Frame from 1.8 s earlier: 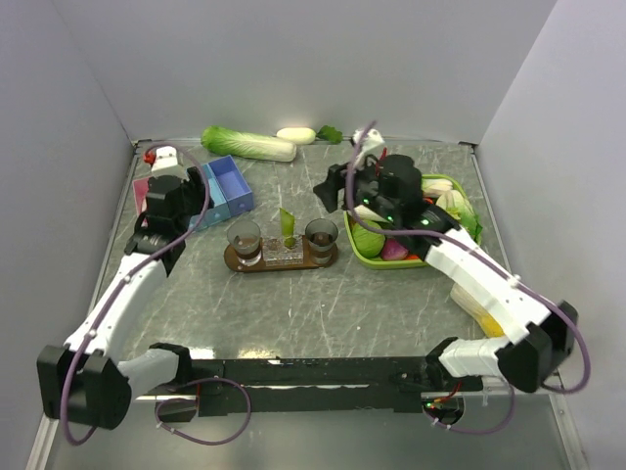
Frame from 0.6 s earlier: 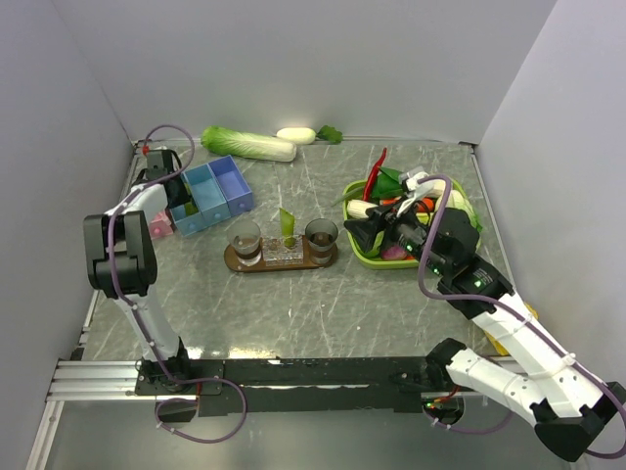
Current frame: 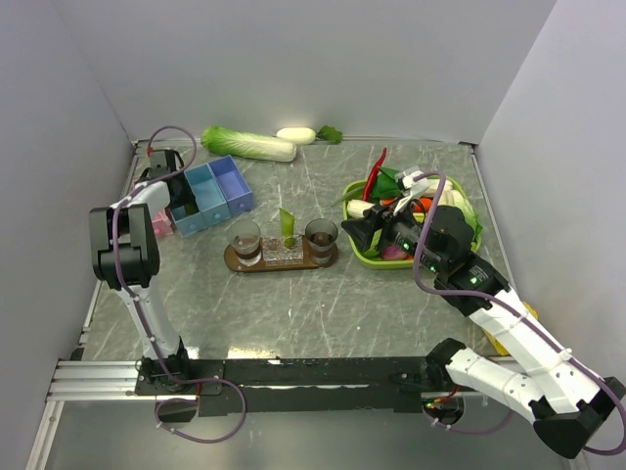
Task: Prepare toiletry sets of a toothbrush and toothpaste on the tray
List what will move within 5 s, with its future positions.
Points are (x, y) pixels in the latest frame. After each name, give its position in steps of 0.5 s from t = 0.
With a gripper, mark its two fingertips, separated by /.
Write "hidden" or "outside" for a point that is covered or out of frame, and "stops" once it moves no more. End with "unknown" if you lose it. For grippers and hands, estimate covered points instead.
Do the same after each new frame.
green toothpaste tube: (185, 204) (185, 204) (185, 204) (186, 203) (188, 203) (190, 202) (191, 204) (187, 194) (181, 173) (208, 173) (238, 176)
robot's left gripper: (181, 204)/(191, 201) (179, 200)/(188, 197) (175, 201)/(188, 197) (189, 203)/(195, 201) (188, 204)/(195, 202) (192, 201)/(193, 201) (190, 198)/(190, 198) (187, 189)/(187, 189) (176, 166)/(176, 166) (219, 170)/(219, 170) (235, 171)/(235, 171)
robot's right gripper: (343, 222)/(362, 211) (342, 222)/(362, 212) (342, 223)/(362, 214) (345, 223)/(365, 214) (347, 223)/(368, 214) (345, 221)/(366, 212) (346, 221)/(367, 212) (346, 221)/(368, 212) (340, 217)/(361, 207) (266, 211)/(283, 200) (243, 210)/(260, 204)

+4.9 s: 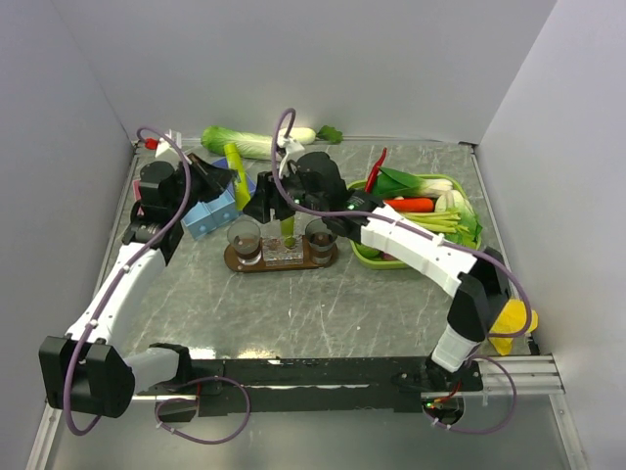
green toothpaste tube: (238, 176) (244, 178) (248, 179) (266, 192) (309, 248) (323, 300) (324, 305) (325, 308) (325, 293) (319, 257) (316, 243)
robot's left gripper: (233, 171)/(233, 171) (242, 175)/(242, 175) (240, 175)/(248, 172) (218, 164)/(245, 165) (268, 192)/(282, 219) (314, 264)/(307, 287) (318, 287)/(310, 302) (314, 297)/(309, 303) (317, 290)/(312, 296) (303, 248)/(303, 254) (299, 237)/(300, 244)
robot's right gripper: (244, 210)/(261, 203) (243, 206)/(254, 202) (250, 205)/(250, 205) (270, 216)/(270, 216) (321, 273)/(321, 273) (339, 323)/(339, 323) (340, 326)/(340, 326) (341, 327)/(341, 327) (340, 309)/(347, 298) (344, 275)/(358, 264) (342, 242)/(347, 239)

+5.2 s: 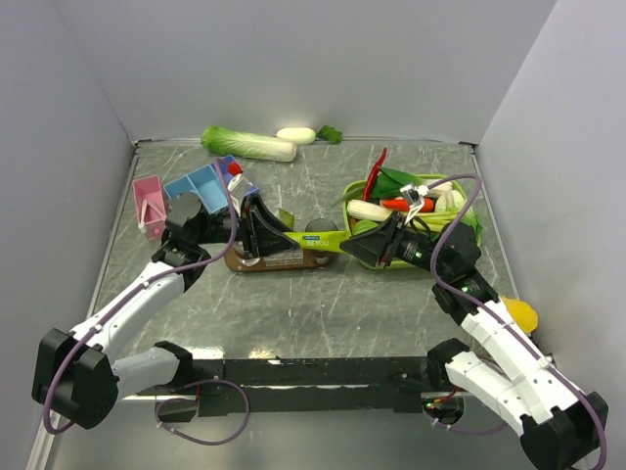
green toothpaste tube: (315, 241) (315, 241) (316, 244) (319, 252) (304, 272) (304, 270) (304, 263) (303, 259) (313, 244) (308, 224) (283, 218)
robot's left gripper: (299, 237)/(299, 244) (299, 237)/(299, 244) (297, 233)/(299, 250) (303, 234)/(307, 257) (320, 282)/(318, 294) (321, 284)/(320, 289) (323, 271)/(323, 276) (323, 268)/(323, 274) (294, 224)/(304, 249) (194, 187)/(224, 184) (174, 194)/(205, 184)
robot's right gripper: (341, 242)/(343, 240) (339, 242)/(339, 241) (341, 245)/(341, 245) (341, 250)/(341, 250) (327, 269)/(327, 269) (326, 265)/(328, 263) (324, 260)/(328, 251) (322, 244)/(323, 243) (334, 238)/(334, 238) (314, 205)/(314, 205) (285, 203)/(285, 203)

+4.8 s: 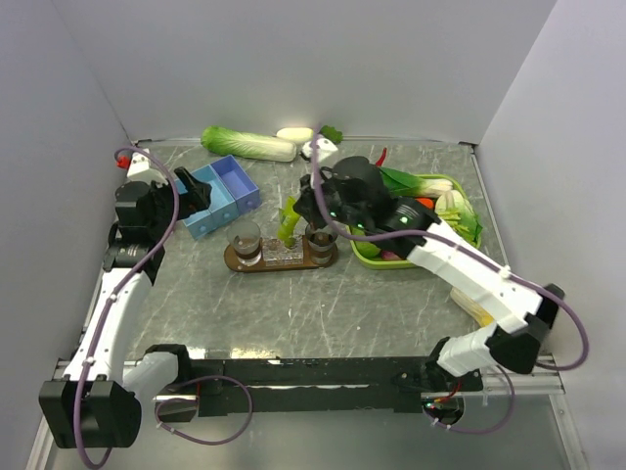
green toothpaste tube: (289, 219) (276, 217) (272, 217) (272, 217) (272, 219) (272, 222) (272, 227) stops
robot's right gripper: (294, 207)/(294, 207) (274, 203)/(274, 203) (272, 206)/(272, 206) (270, 206)/(270, 206) (270, 207)/(270, 207) (270, 211)/(270, 211) (269, 213)/(269, 213) stops

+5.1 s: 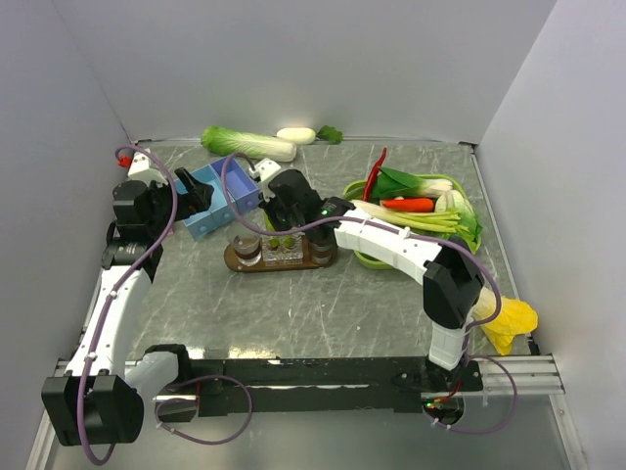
robot's left gripper: (181, 195)/(210, 187) (182, 195)/(211, 187) (182, 195)/(211, 187) (182, 195)/(211, 187) (174, 196)/(205, 187) (134, 214)/(164, 197) (126, 236)/(148, 222) (136, 229)/(148, 223) (142, 229)/(148, 226) (143, 227)/(148, 225) (141, 220)/(146, 218)
robot's right gripper: (271, 217)/(271, 217) (270, 218)/(270, 218) (269, 219)/(273, 216) (265, 221)/(276, 213) (265, 209)/(283, 195) (342, 210)/(361, 201) (346, 218)/(364, 209) stops

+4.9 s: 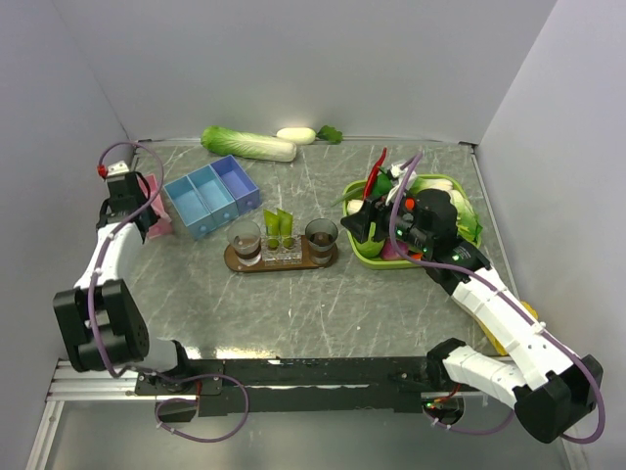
white toothbrush: hidden (153, 188) (183, 187) (225, 186) (259, 192) (263, 188) (271, 189) (291, 213) (311, 252) (313, 264) (306, 253)
robot's left gripper: (141, 220)/(146, 217) (141, 216)/(147, 214) (186, 217)/(192, 216) (213, 218)/(217, 218) (247, 220)/(252, 221) (263, 224)/(274, 227) (251, 219)/(279, 227) (262, 212)/(286, 228) (293, 221)/(306, 238) (304, 230)/(308, 237) (302, 227)/(303, 227)
robot's right gripper: (342, 219)/(360, 211) (340, 218)/(356, 211) (305, 222)/(318, 215) (265, 195)/(279, 192) (246, 196)/(258, 195) (249, 194)/(250, 194) (252, 198)/(253, 198) (275, 217)/(275, 216) (299, 269)/(300, 268) (303, 277)/(303, 277) (302, 274)/(304, 269)

